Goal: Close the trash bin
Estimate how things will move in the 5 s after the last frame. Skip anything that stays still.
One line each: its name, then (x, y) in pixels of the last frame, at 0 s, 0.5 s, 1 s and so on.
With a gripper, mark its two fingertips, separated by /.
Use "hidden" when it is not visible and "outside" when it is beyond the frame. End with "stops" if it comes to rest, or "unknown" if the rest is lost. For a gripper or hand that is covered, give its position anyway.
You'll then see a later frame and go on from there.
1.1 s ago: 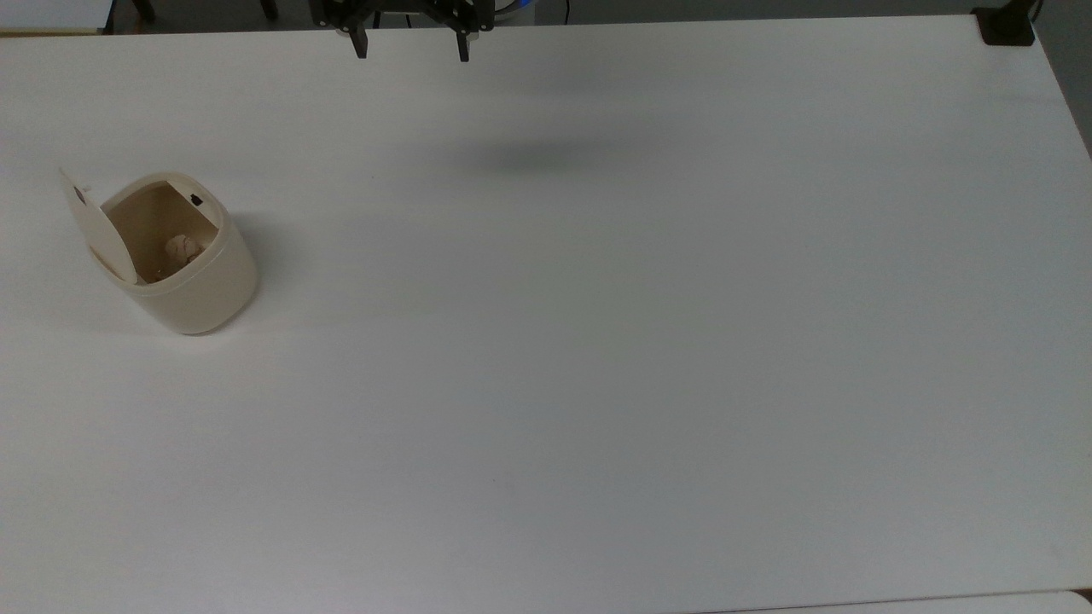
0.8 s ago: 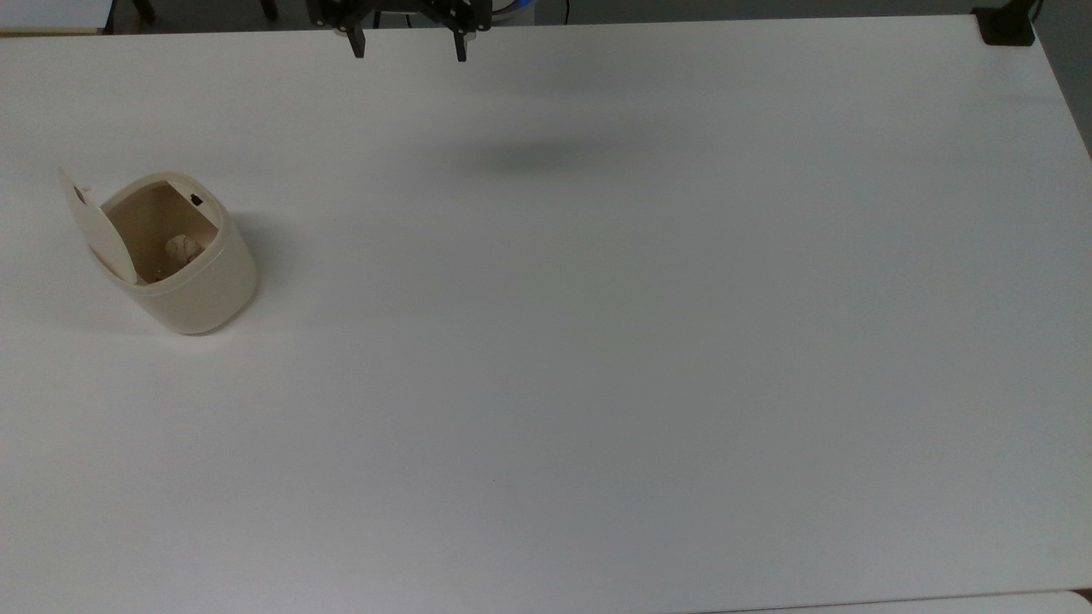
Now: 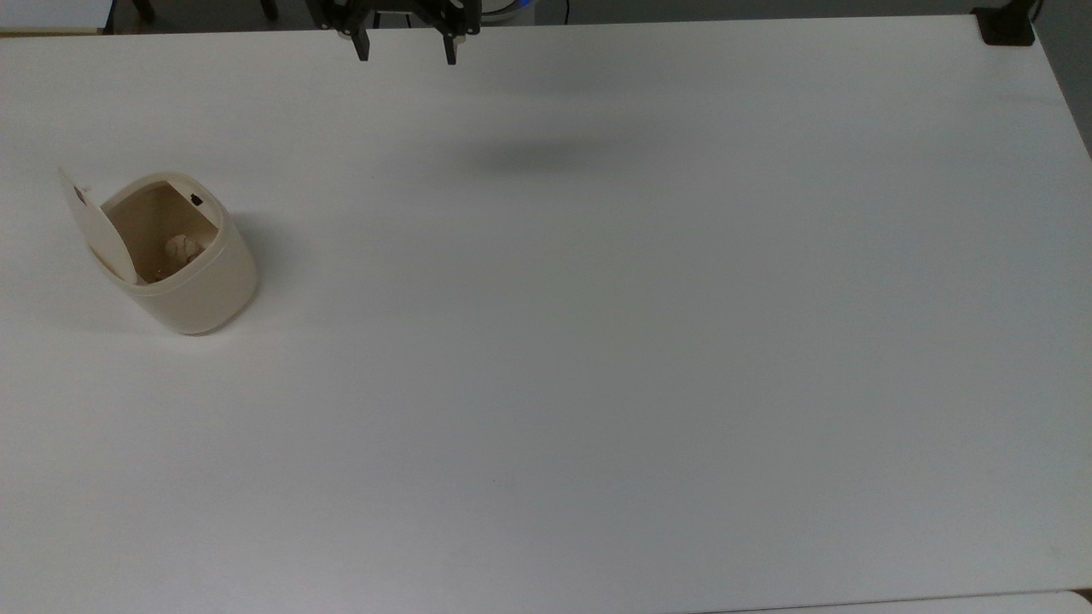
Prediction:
beige trash bin lid: (99, 225) (99, 225) (99, 225) (99, 225) (99, 225) (107, 226) (138, 230) (155, 232) stops
gripper: (369, 61)/(450, 67) (341, 78)/(357, 81) (200, 102)/(200, 103) (49, 151)/(49, 151) (36, 193)/(36, 193) (84, 221)/(84, 222) (148, 221)/(149, 221) (179, 233)/(180, 234) (175, 231)/(176, 232) (166, 213)/(171, 217) (321, 126)/(390, 144)

